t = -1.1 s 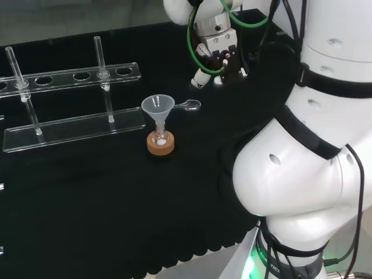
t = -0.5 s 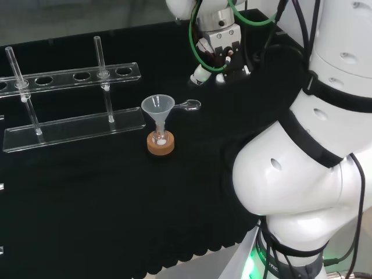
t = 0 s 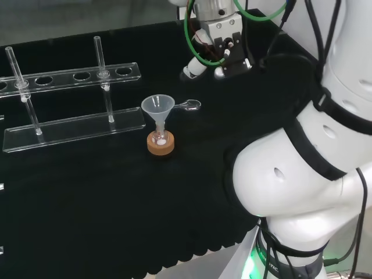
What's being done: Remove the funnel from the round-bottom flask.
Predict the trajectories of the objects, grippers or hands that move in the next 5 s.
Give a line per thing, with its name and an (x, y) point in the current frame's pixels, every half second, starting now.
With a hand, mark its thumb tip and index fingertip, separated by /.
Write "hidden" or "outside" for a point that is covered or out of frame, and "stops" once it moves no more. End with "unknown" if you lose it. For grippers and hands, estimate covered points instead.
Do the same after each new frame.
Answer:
robot hand: (183, 77)/(218, 79) (164, 87)/(203, 84) (147, 99)/(186, 91) (146, 106)/(181, 97) (145, 113)/(176, 102) (145, 119)/(172, 107) (150, 121)/(171, 109) (154, 124)/(170, 111) (158, 126)/(168, 113) (159, 124)/(168, 111) (159, 122)/(167, 110)

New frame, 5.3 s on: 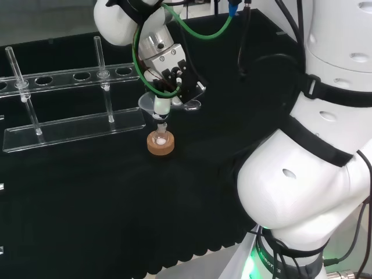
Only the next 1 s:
translucent plastic funnel: (157, 108) (157, 102) (157, 98)
robot hand: (159, 121)/(167, 109) (158, 115)/(167, 104) (158, 112)/(167, 101)

